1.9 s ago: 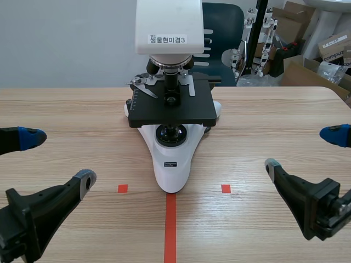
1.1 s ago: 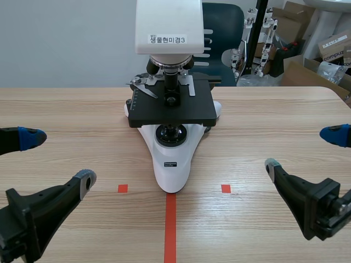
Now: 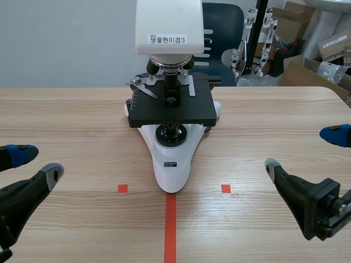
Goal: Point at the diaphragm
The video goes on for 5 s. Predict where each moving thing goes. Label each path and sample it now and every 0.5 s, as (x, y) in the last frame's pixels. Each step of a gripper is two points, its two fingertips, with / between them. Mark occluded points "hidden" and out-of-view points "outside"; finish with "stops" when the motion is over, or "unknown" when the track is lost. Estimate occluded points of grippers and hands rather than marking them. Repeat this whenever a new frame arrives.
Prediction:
robot's left gripper: (35, 155)/(54, 167) (41, 191)/(54, 198) (108, 206)/(121, 217) (149, 187)/(163, 199) (146, 162)/(160, 170) (141, 167)/(154, 172) (138, 168)/(152, 173) (139, 173)/(147, 176) (142, 167)/(143, 167) (137, 160)/(137, 160) (137, 160)/(137, 160)

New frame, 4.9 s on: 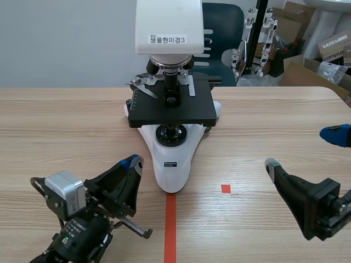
robot's left gripper: (138, 160)/(138, 160) (136, 165)/(136, 165) (136, 164)/(136, 164) (136, 164)/(136, 164) (136, 164)/(136, 164) (136, 164)/(136, 164) (138, 164)/(138, 164) (134, 165)/(134, 165) (83, 175)/(115, 207) (59, 127)/(87, 168) (90, 127)/(120, 181)

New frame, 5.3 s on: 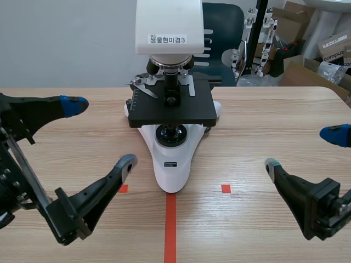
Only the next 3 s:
robot's left gripper: (85, 109)/(128, 155) (98, 103)/(149, 141) (99, 104)/(150, 141) (102, 108)/(152, 150) (102, 108)/(152, 150) (98, 104)/(150, 139) (98, 104)/(150, 139)

